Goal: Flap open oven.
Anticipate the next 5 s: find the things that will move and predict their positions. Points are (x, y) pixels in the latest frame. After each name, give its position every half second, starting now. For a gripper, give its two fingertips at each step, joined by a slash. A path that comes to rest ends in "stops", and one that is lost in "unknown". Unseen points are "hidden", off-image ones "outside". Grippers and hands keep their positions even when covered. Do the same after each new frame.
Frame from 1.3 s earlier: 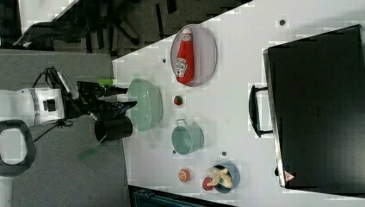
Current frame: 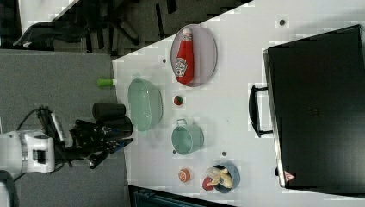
blue oven door with black handle: (269, 110) (269, 110) (269, 110) (269, 110) (269, 110) (269, 110) (267, 110) (265, 110) (259, 109) stops
robot gripper: (133, 140)/(131, 134) (154, 139)/(151, 135) (189, 131)/(185, 126) (220, 126)/(216, 124) (250, 122)/(248, 123) (268, 119)/(266, 122) (265, 117)/(264, 119) (262, 114)/(261, 116) (249, 111)/(248, 113) stops

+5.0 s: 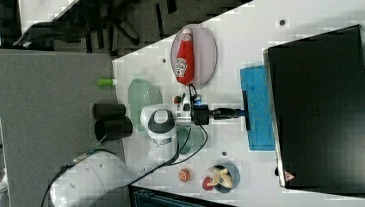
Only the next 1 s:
robot gripper: (248, 113)/(246, 114) (245, 110)/(243, 112) (214, 99)/(213, 100)

